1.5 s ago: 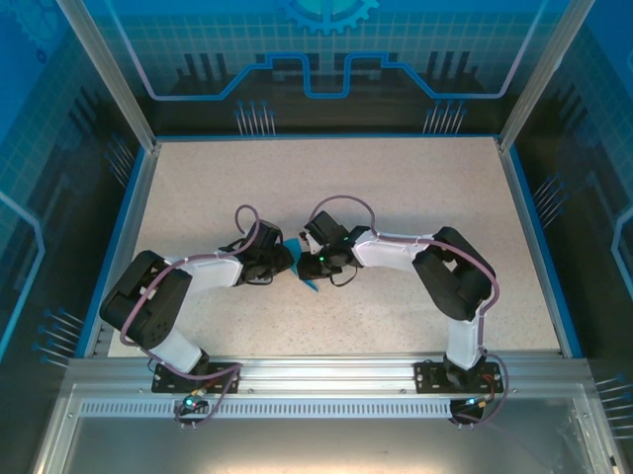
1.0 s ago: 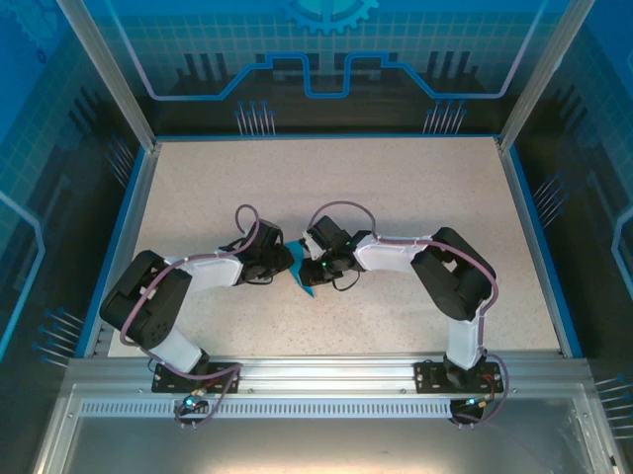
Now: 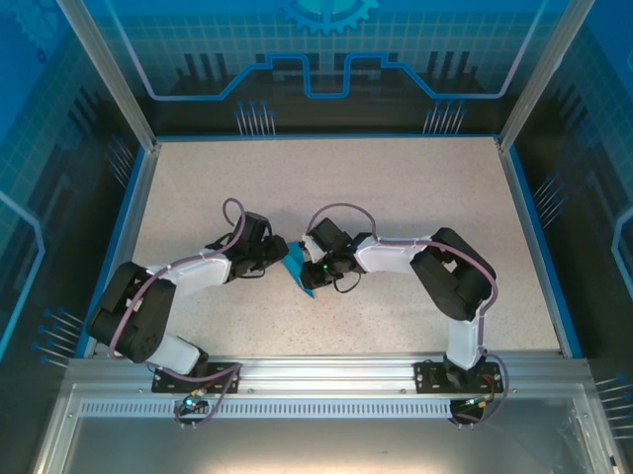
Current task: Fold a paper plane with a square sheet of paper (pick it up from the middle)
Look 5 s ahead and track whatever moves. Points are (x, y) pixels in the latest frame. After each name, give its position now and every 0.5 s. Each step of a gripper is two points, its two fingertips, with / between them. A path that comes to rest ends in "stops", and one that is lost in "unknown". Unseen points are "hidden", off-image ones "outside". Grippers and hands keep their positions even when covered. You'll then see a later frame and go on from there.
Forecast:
robot's left gripper: (272, 255)/(283, 249) (273, 262)/(285, 254) (278, 262)/(286, 256) (278, 262)/(287, 254) (274, 262)/(289, 250) (271, 269)/(286, 257) (278, 270)/(286, 263) (281, 275)/(288, 269) stops

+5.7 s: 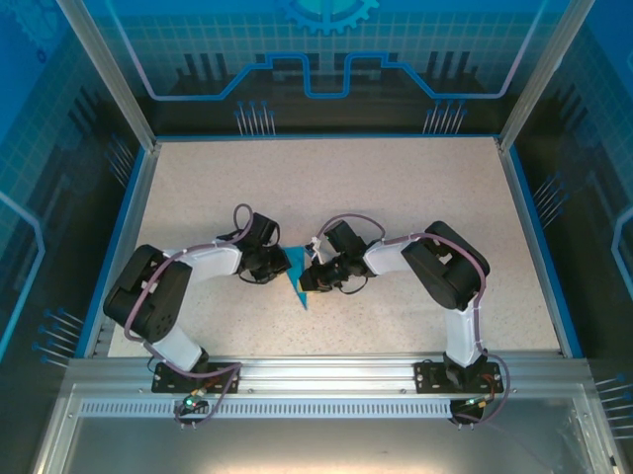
robot's left gripper: (282, 272)/(286, 269) (282, 272)/(286, 270) (282, 272)/(287, 270) (282, 272)/(287, 269) (282, 271)/(290, 267) (292, 262)/(297, 260) (290, 268)/(293, 266) (291, 268)/(293, 266) (291, 267)/(293, 266) (291, 267)/(293, 266) (290, 263)/(294, 261)

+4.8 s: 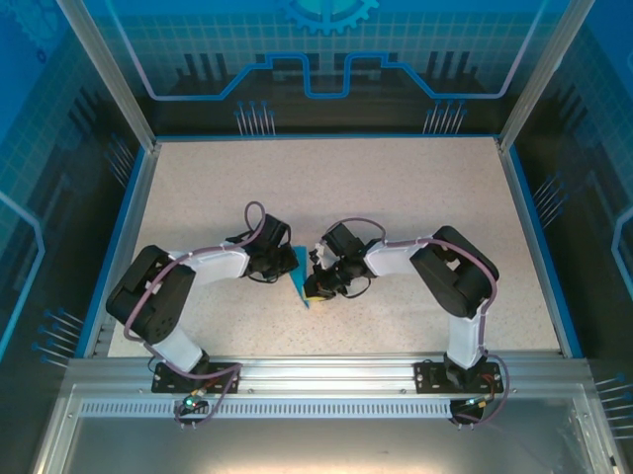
robot's right gripper: (304, 299)/(306, 299) (304, 301)/(306, 302) (305, 302)/(306, 302) (301, 287)/(306, 287) (298, 292)/(301, 292) (300, 296)/(304, 296) (302, 299)/(305, 299) (304, 303)/(308, 303) (312, 311)/(315, 311) (301, 302)/(304, 302) (303, 308)/(307, 308)

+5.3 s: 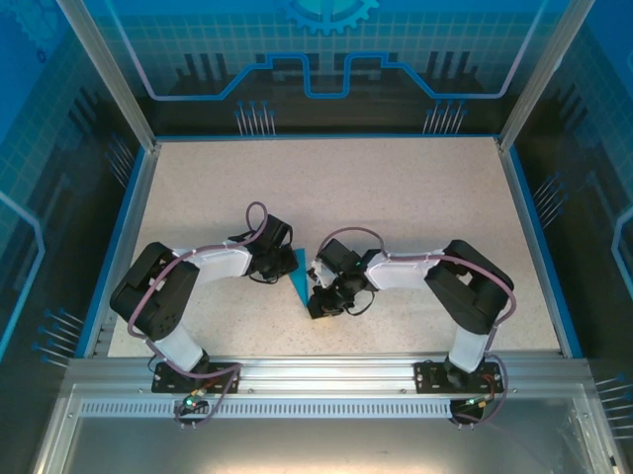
robot's left gripper: (289, 268)/(292, 267) (289, 268)/(292, 267) (289, 268)/(292, 266) (292, 261)/(295, 259) (295, 274)/(296, 274) (295, 274)/(296, 273) (295, 273)/(296, 272) (290, 268)/(294, 266) (292, 266)/(295, 264) (291, 259)/(296, 256) (284, 242)/(290, 239)
robot's right gripper: (311, 318)/(314, 317) (299, 288)/(302, 288) (302, 294)/(305, 295) (304, 296)/(306, 296) (304, 296)/(305, 297) (300, 292)/(302, 292) (302, 295)/(304, 295) stops

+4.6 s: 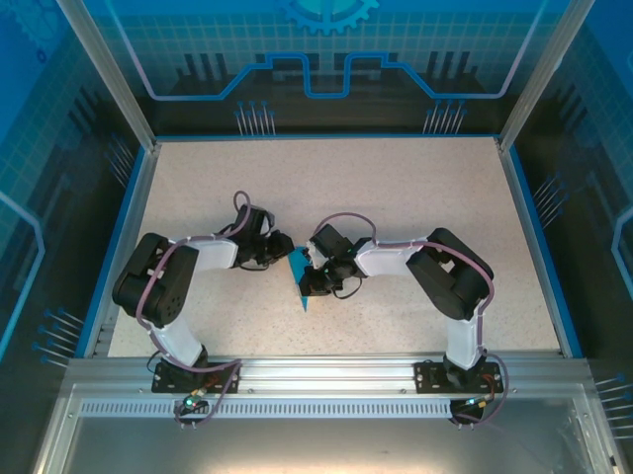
robot's right gripper: (303, 296)/(305, 296) (303, 296)/(305, 296) (303, 297)/(305, 297) (303, 297)/(305, 297) (303, 297)/(305, 297) (304, 291)/(306, 291) (291, 273)/(293, 273) (293, 277)/(295, 277) (301, 290)/(303, 290) (307, 303)/(309, 303) (316, 300)/(323, 299)

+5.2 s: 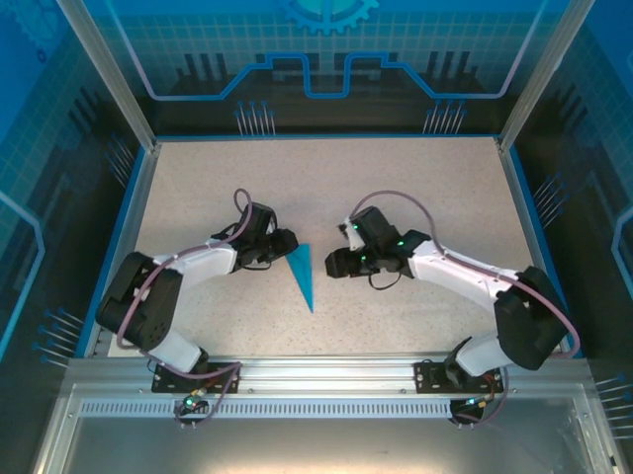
blue folded paper: (302, 270) (302, 270) (302, 270) (316, 264) (330, 258) (340, 255) (332, 263) (328, 266) stops
robot's left gripper: (284, 249)/(294, 244) (277, 269)/(301, 261) (290, 274)/(312, 268) (296, 271)/(297, 270) (320, 248)/(321, 247) (327, 257)/(327, 256) (318, 266)/(319, 266) stops
robot's right gripper: (328, 270)/(343, 268) (352, 246)/(383, 249) (352, 245)/(382, 249) (352, 246)/(383, 250) (360, 236)/(390, 243) (365, 235)/(385, 239) (336, 254)/(351, 254) (327, 270)/(341, 267) (323, 276)/(337, 273) (326, 275)/(340, 273) (326, 280)/(337, 278)

